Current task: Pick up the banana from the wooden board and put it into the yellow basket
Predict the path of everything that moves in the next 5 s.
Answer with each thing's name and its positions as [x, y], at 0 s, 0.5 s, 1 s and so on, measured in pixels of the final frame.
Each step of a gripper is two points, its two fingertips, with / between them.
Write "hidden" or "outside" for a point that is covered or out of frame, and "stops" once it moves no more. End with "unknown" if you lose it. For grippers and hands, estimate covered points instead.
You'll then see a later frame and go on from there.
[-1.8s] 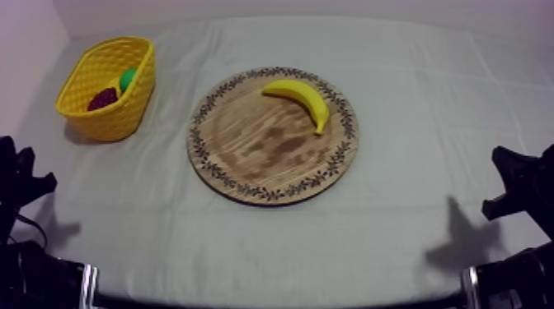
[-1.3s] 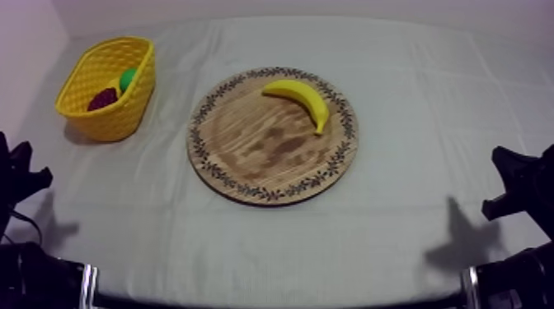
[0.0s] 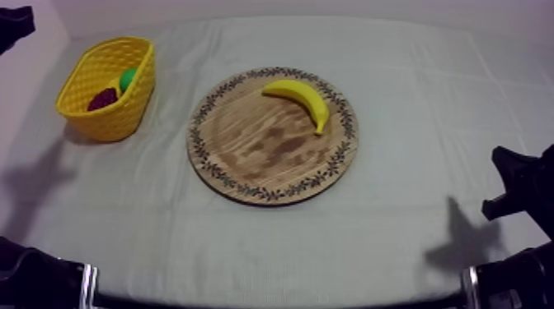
robot's left gripper: [27, 22]/[27, 22] [80, 3]/[80, 3] outside outside outside outside [289, 33]/[290, 33] [262, 57]/[301, 47] [255, 82]/[306, 70] [272, 106]/[322, 100] [288, 105]/[333, 96]

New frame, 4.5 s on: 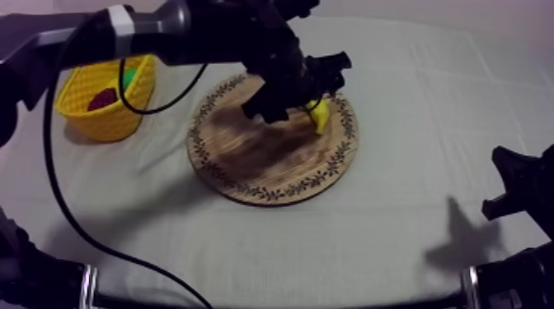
yellow banana: [304, 99] [304, 99] [304, 99] [304, 99] [304, 99] [302, 100] [298, 101] [270, 74] [195, 62] [99, 66] [81, 60]
robot's left gripper: [272, 106]/[322, 100] [288, 105]/[333, 96] [280, 107]/[320, 97] [285, 103]/[323, 94] [283, 107]/[320, 101] [286, 110]/[317, 106] [288, 109]/[308, 106] [265, 85]/[285, 81] [194, 65]/[216, 59] [99, 74]/[120, 65] [71, 67]/[90, 61]

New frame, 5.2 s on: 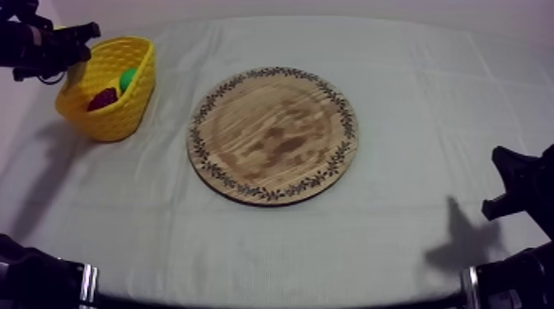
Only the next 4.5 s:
yellow banana: [74, 58] [80, 60] [87, 61] [95, 81] [113, 85] stops
robot's left gripper: [67, 67]/[86, 63] [69, 56]/[87, 54] [83, 63]/[100, 62] [77, 71]/[104, 69] [69, 68]/[103, 63] [66, 68]/[70, 68] [43, 124]/[43, 124] [29, 156]/[29, 156] [25, 162]/[26, 162] [28, 163]/[28, 163]

